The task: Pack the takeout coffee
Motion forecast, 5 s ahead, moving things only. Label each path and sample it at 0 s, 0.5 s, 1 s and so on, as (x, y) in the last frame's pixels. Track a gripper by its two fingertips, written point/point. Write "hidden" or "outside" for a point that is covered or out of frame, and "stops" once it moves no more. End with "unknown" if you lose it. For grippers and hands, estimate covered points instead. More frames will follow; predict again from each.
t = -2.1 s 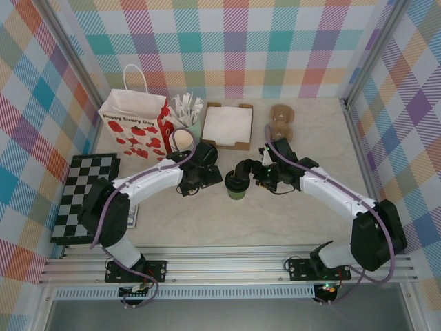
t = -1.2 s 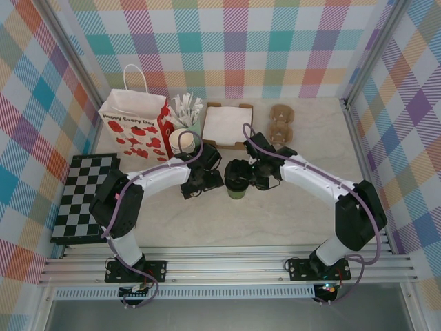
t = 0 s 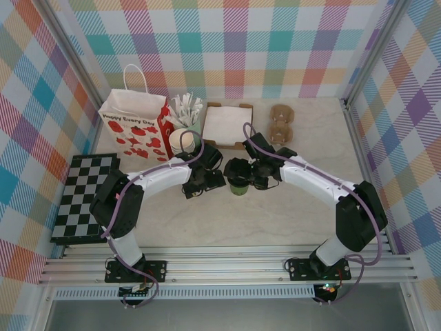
green coffee cup with black lid: (239, 182) (239, 182) (239, 182) (239, 182) (244, 179) (262, 164) (265, 141) (260, 128) stops
robot's left gripper: (196, 193)/(219, 185) (196, 192)/(219, 184) (197, 192)/(220, 185) (196, 188)/(219, 180) (190, 183)/(213, 174) (180, 175)/(202, 163) (160, 178)/(182, 164) (159, 173)/(181, 160) (155, 173)/(175, 157) stops
robot's right gripper: (228, 175)/(250, 183) (230, 174)/(253, 181) (230, 175)/(250, 180) (230, 176)/(249, 180) (233, 176)/(251, 179) (260, 159)/(278, 165) (258, 135)/(275, 140) (253, 121)/(269, 127) (252, 120)/(268, 126) stops

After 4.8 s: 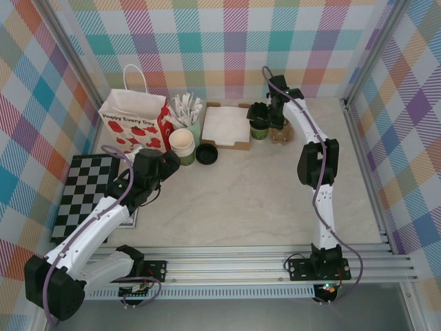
red and white paper bag: (138, 125) (138, 125) (138, 125) (138, 125) (138, 125) (138, 125) (137, 126) (134, 134) (129, 147) (131, 169) (151, 179)
robot's left gripper: (153, 173)/(172, 158) (153, 175)/(173, 159) (152, 175)/(171, 159) (155, 176)/(173, 159) (155, 165)/(174, 148) (121, 130)/(138, 111) (125, 117)/(131, 110) (113, 113)/(113, 113) (107, 127)/(108, 127) (110, 148)/(110, 148) (133, 156)/(133, 155)
robot's right gripper: (250, 119)/(269, 126) (250, 118)/(270, 125) (253, 116)/(274, 123) (261, 109)/(284, 116) (280, 123)/(303, 132) (283, 129)/(306, 139) (285, 128)/(307, 139) (282, 129)/(304, 141) (280, 127)/(301, 138) (261, 129)/(281, 136) (191, 144)/(206, 146)

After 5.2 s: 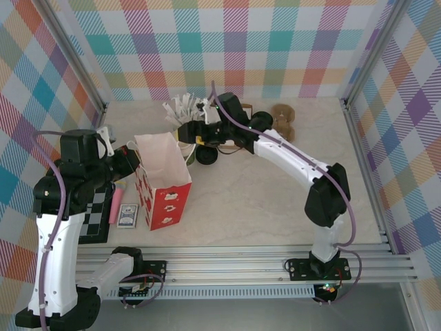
red and white paper bag: (163, 179) (174, 178) (183, 178) (182, 186) (201, 192) (230, 175) (233, 160) (229, 153) (227, 155) (222, 159) (216, 163)
robot's left gripper: (136, 157)/(136, 156) (140, 155)/(140, 155) (160, 144)/(160, 144) (151, 146)/(151, 146) (176, 155)/(176, 155) (220, 136)/(220, 136) (218, 123)/(218, 123) (206, 117)/(210, 117) (179, 134)/(203, 133) (177, 147)/(200, 145) (174, 142)/(197, 140)
robot's right gripper: (177, 138)/(191, 140) (192, 142)/(193, 142) (220, 148)/(220, 148) (217, 157)/(217, 157) (232, 162)/(232, 161) (271, 152)/(271, 152) (249, 152)/(250, 153) (260, 133)/(285, 138) (261, 119)/(284, 118) (246, 118)/(259, 116) (229, 129)/(238, 128)

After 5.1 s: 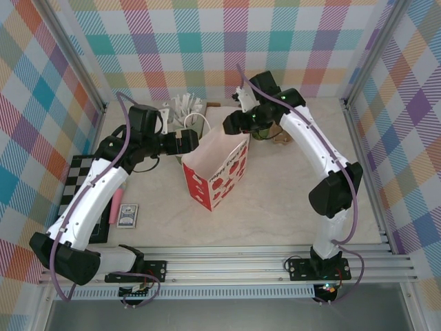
brown cardboard cup carrier: (283, 124) (283, 124) (283, 122) (283, 120) (282, 120) (283, 121) (290, 131) (292, 154) (276, 172) (268, 183) (269, 183)
robot's left gripper: (171, 142)/(195, 140) (157, 140)/(182, 135) (149, 141)/(174, 132) (150, 141)/(175, 131) (150, 142)/(175, 131) (150, 142)/(175, 131) (156, 142)/(181, 133) (155, 145)/(180, 135) (154, 145)/(178, 134) (151, 146)/(176, 135) (148, 144)/(173, 133)
robot's right gripper: (226, 131)/(236, 130) (271, 108)/(290, 119) (279, 113)/(290, 131) (278, 113)/(285, 133) (282, 112)/(293, 128) (287, 128)/(296, 131) (299, 140)/(300, 140) (294, 176)/(295, 176) (270, 192)/(272, 194) (259, 181)/(278, 189) (266, 180)/(280, 173)

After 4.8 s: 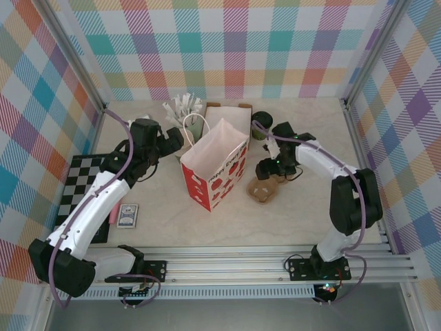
red and white paper bag: (215, 163) (215, 163) (210, 170) (208, 172) (208, 172) (208, 172) (208, 172) (208, 172) stops
brown cardboard cup carrier: (269, 183) (269, 183) (269, 182) (270, 180) (275, 172) (285, 151) (280, 118) (258, 105) (239, 116) (220, 128) (209, 138)
robot's left gripper: (151, 146)/(176, 135) (144, 144)/(169, 133) (144, 145)/(169, 133) (146, 144)/(171, 132) (140, 139)/(165, 127) (152, 133)/(177, 127) (171, 127)/(191, 128) (181, 126)/(185, 127) (186, 126)/(186, 126) (185, 125)/(185, 125) (184, 121)/(184, 121)
robot's right gripper: (261, 177)/(278, 173) (264, 183)/(275, 173) (266, 189)/(275, 178) (268, 184)/(274, 177) (273, 178)/(278, 174) (286, 150)/(292, 148) (278, 114)/(283, 113) (248, 101)/(253, 101) (207, 110)/(210, 111) (202, 127)/(205, 129) (204, 146)/(208, 147)

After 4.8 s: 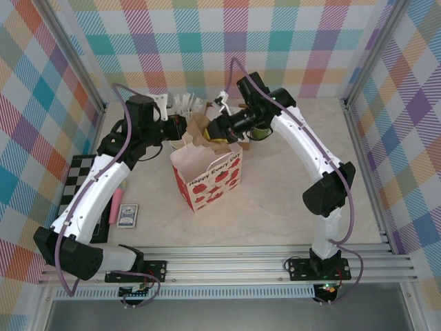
brown cardboard cup carrier: (209, 134) (209, 144) (210, 153) (210, 158) (209, 160) (209, 161) (210, 162) (210, 163) (210, 163) hidden hidden
robot's left gripper: (185, 122)/(186, 122) (182, 120)/(182, 120) (183, 121)/(184, 121) (181, 118)/(181, 118) (185, 115)/(186, 114) (178, 115)/(183, 114) (156, 137)/(179, 146) (203, 156)/(217, 174) (224, 161)/(228, 168) (227, 165)/(227, 165) (228, 168)/(228, 168)
robot's right gripper: (204, 141)/(208, 142) (206, 153)/(211, 154) (206, 163)/(212, 162) (210, 163)/(216, 161) (212, 168)/(218, 165) (210, 173)/(217, 170) stops

